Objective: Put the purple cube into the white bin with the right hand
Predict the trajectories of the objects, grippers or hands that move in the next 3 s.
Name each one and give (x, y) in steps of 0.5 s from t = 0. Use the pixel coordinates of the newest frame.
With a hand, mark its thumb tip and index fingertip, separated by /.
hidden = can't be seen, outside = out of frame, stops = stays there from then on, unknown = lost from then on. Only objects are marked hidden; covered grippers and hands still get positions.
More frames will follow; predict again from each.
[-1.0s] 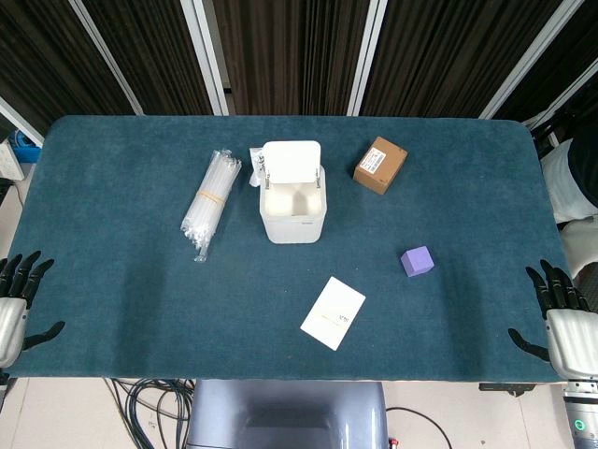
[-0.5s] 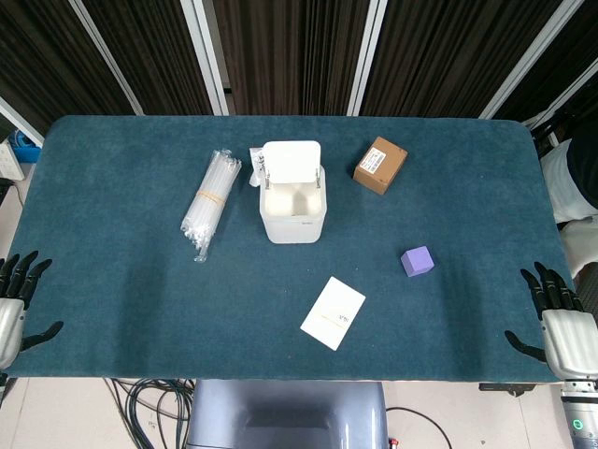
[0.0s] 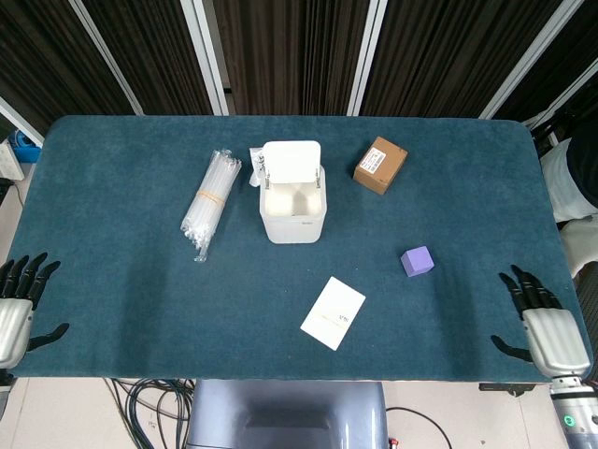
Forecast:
purple cube: (417, 261) (417, 261) (417, 261) (417, 244) (380, 204) (315, 187) (304, 211)
right robot hand: (491, 337)/(499, 273) (440, 302)/(423, 246) (417, 278)/(407, 248) (412, 256)/(405, 230) (375, 219)/(369, 187) (312, 202)/(301, 172) (310, 215)/(285, 163)

